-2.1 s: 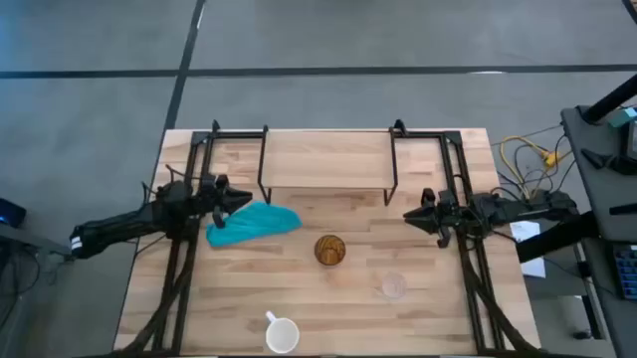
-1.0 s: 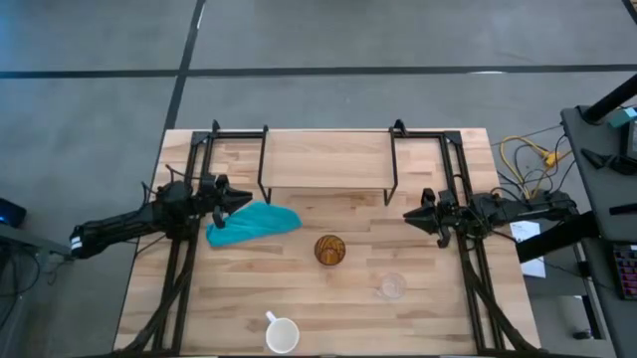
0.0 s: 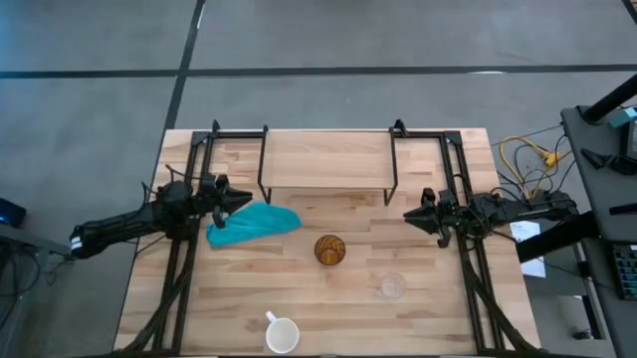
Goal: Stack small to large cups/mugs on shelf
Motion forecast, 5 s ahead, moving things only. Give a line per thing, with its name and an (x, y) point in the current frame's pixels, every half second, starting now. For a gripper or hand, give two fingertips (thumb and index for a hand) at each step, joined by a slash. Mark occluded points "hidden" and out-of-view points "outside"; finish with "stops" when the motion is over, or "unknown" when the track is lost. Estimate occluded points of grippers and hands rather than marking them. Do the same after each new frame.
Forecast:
small clear cup: (392, 286) (392, 286) (392, 286) (392, 286) (392, 286) (392, 286) (392, 289) (392, 300) (391, 313) hidden hidden
robot's right gripper: (404, 219)/(403, 216) (419, 223)/(417, 219) (403, 248)/(401, 244) (399, 265)/(398, 260) (399, 268)/(399, 263) (398, 277)/(397, 272) (393, 279)/(392, 275) (385, 279)/(384, 274) (388, 279)/(387, 274) (402, 305)/(400, 300) (393, 302)/(391, 296)

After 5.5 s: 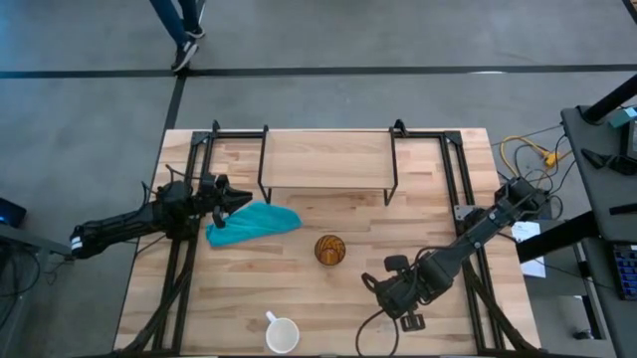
robot's right gripper: (393, 304)/(392, 298) (392, 306)/(391, 301) (390, 308)/(389, 303) (381, 312)/(380, 306) (381, 315)/(379, 304) (385, 317)/(384, 306) (388, 310)/(387, 300) stops

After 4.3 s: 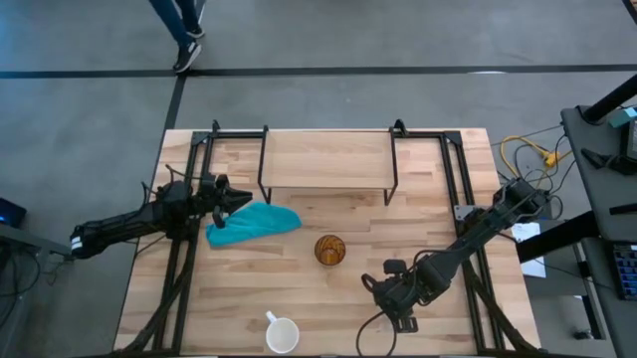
hand on the right: outside outside outside outside outside (94, 25)/(108, 29) (73, 86)/(87, 89) (39, 188)/(52, 188) (5, 290)/(18, 287) outside outside
robot's right gripper: (388, 309)/(387, 300) (388, 309)/(386, 300) (386, 305)/(386, 301) (385, 300)/(385, 300) (396, 276)/(396, 276) (391, 233)/(391, 233) (383, 156)/(383, 156) (382, 140)/(382, 140) (373, 147)/(373, 147) stops

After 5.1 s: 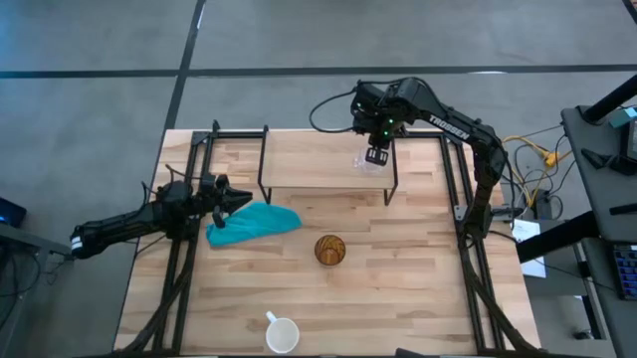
robot's left gripper: (252, 194)/(252, 197) (252, 194)/(252, 197) (252, 194)/(252, 197) (252, 194)/(252, 196) (252, 194)/(252, 197) (252, 194)/(252, 197) (251, 193)/(251, 195) (243, 193)/(242, 197) (250, 190)/(249, 194) (264, 192)/(262, 197) (279, 193)/(277, 197)
robot's right gripper: (373, 146)/(373, 146) (373, 147)/(374, 146) (373, 146)/(374, 143) (366, 133)/(367, 131) (358, 166)/(359, 163) (348, 190)/(348, 187) (338, 220)/(338, 217) (339, 253)/(339, 250) (337, 261)/(337, 258) (324, 260)/(325, 257) (325, 259)/(326, 256)

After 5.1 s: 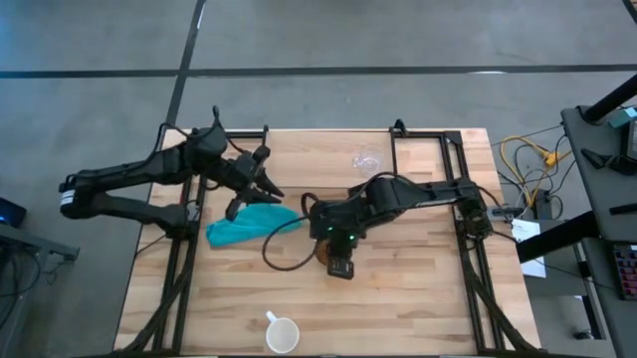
robot's left gripper: (280, 193)/(278, 197) (295, 217)/(292, 220) (316, 234)/(313, 238) (325, 237)/(324, 242) (327, 246)/(325, 250) (328, 254)/(327, 258) (307, 276)/(305, 281) (290, 307)/(288, 311) (289, 313)/(288, 318) (291, 326)/(290, 330) (291, 325)/(290, 329)
robot's right gripper: (327, 258)/(327, 255) (350, 229)/(350, 225) (375, 224)/(374, 221) (378, 225)/(378, 222) (381, 236)/(382, 234) (369, 245)/(370, 242) (367, 251)/(368, 249) stops

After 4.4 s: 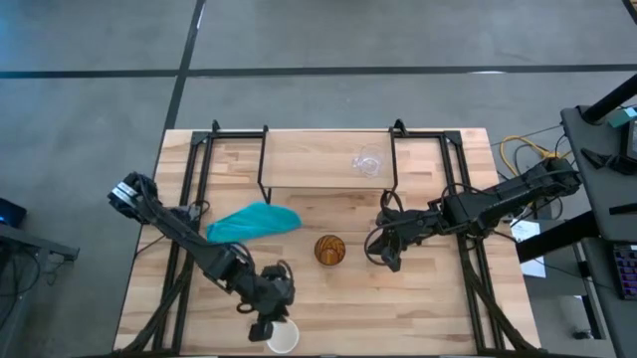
white mug: (282, 334) (282, 334) (282, 334) (282, 334) (282, 332) (281, 330) (279, 324) (301, 237) (318, 178) (320, 172) (322, 165)
robot's left gripper: (291, 321)/(290, 325) (292, 326)/(291, 330) (291, 323)/(289, 327) (290, 321)/(289, 326) (291, 320)/(290, 324) (292, 319)/(291, 323) (290, 311)/(290, 312) (301, 219)/(301, 219) (312, 162)/(312, 162) (314, 149)/(314, 149) (318, 150)/(318, 150)

